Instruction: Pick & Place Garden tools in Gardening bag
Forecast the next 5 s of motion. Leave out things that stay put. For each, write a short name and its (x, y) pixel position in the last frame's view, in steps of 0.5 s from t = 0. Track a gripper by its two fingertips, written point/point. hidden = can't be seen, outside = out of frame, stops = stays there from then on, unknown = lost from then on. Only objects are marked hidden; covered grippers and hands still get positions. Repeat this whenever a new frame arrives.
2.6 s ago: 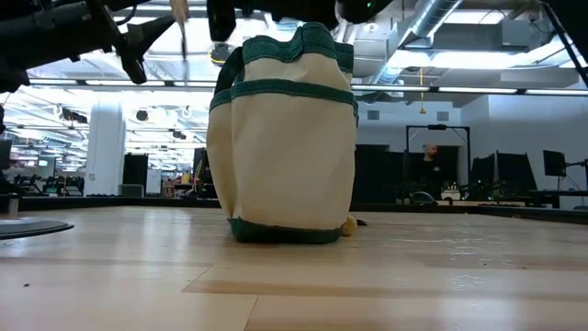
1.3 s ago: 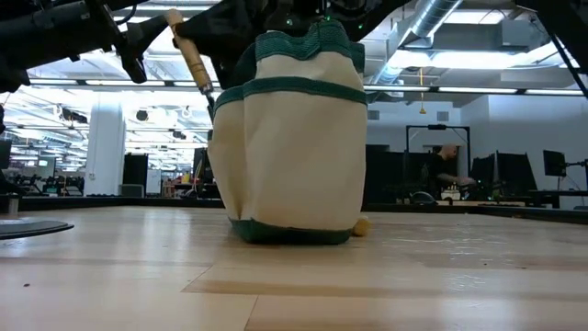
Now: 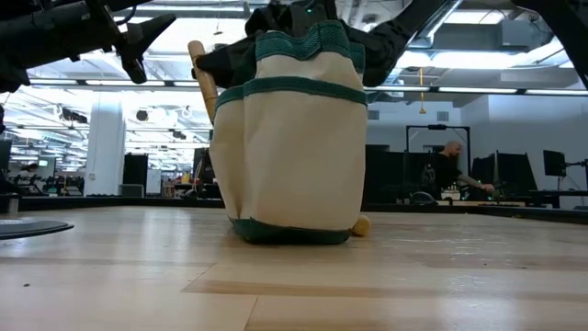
small wooden-handled garden tool: (212, 102) (213, 108) (214, 116) stops
robot's right gripper: (198, 58)/(195, 64) (201, 64)/(197, 72) (218, 62)/(208, 83) (293, 38)/(293, 60) (440, 73)/(447, 87) outside outside outside outside outside outside

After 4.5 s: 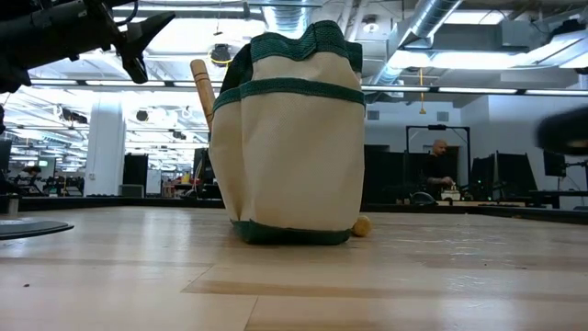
large wooden-handled trowel: hidden hidden hidden hidden (202, 7) (203, 14) (216, 29) (218, 45) (220, 67) (224, 87) (215, 90)
robot's right gripper: outside outside outside outside outside outside outside outside (210, 15)/(202, 23) (214, 32)/(204, 42) (225, 27)/(205, 52)

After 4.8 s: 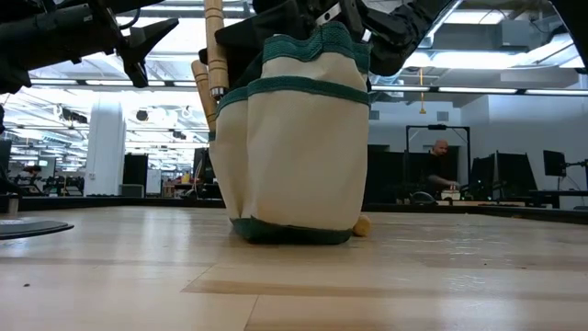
large wooden-handled trowel: (220, 88) (208, 92) stops
small wooden-handled trowel: (355, 224) (355, 224) (355, 224) (355, 224) (355, 224) (355, 224) (355, 224) (355, 224) (369, 223) (385, 221) (399, 220)
robot's left gripper: (179, 22)/outside (179, 22)/outside (179, 23)/outside (180, 29)/(174, 7) (180, 33)/(175, 11) (180, 33)/(175, 12) (179, 42)/(177, 22) (181, 52)/(180, 32) stops
robot's right gripper: (217, 33)/(203, 49) (244, 8)/(222, 38) (325, 21)/(330, 46) (406, 125)/(428, 142) (361, 191)/(390, 212) (347, 138)/(365, 153) (353, 148)/(354, 151) (328, 188)/(328, 189) (379, 215)/(379, 215) (422, 165)/(422, 165) (415, 152)/(429, 169)

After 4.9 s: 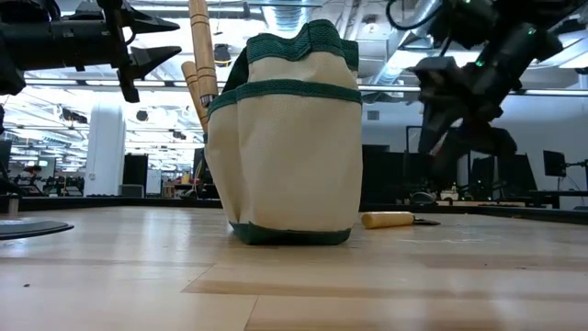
small wooden-handled trowel: (399, 220) (399, 220) (399, 220) (399, 220) (407, 220) (423, 222) (426, 222) (427, 222) (442, 218) (442, 191) (424, 125)
robot's right gripper: (420, 154)/(433, 168) (374, 184)/(384, 194) (428, 217)/(431, 219) (368, 159)/(371, 161) (363, 207)/(365, 207) (434, 202)/(433, 202) (420, 175)/(431, 179) (400, 215)/(423, 220) (422, 222)/(427, 223) (418, 194)/(422, 196) (408, 125)/(412, 128)

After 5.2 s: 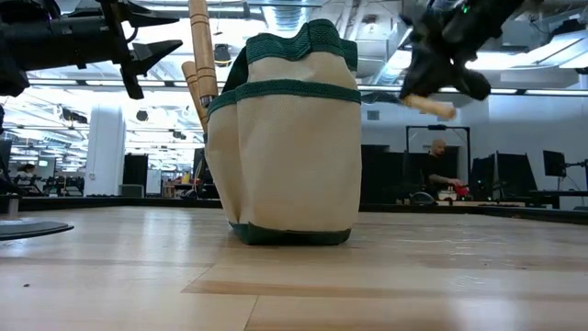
small wooden-handled trowel: (418, 103) (398, 49) (402, 2) hidden hidden (398, 2) (378, 3) (359, 4) (374, 17) (361, 21) (347, 20)
robot's right gripper: (402, 100)/(405, 103) (387, 42)/(390, 47) outside outside outside outside (344, 4)/(343, 15) outside (379, 2)/(376, 10) outside/(360, 5) outside/(316, 4)

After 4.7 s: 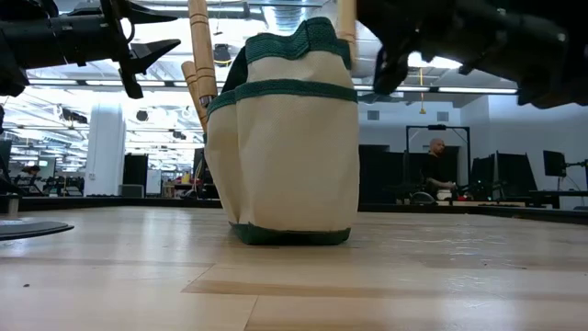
small wooden-handled trowel: (347, 20) (347, 19) (342, 34) (326, 55) (308, 57) (308, 58) (305, 58) (294, 70) (289, 86) stops
robot's right gripper: outside outside (357, 39)/(355, 45) (325, 42)/(321, 47) (308, 43)/(303, 48) (310, 45)/(304, 50) (302, 47)/(297, 51) (299, 62)/(293, 66) (295, 80)/(289, 84) (302, 81)/(291, 90) (308, 66)/(289, 82)

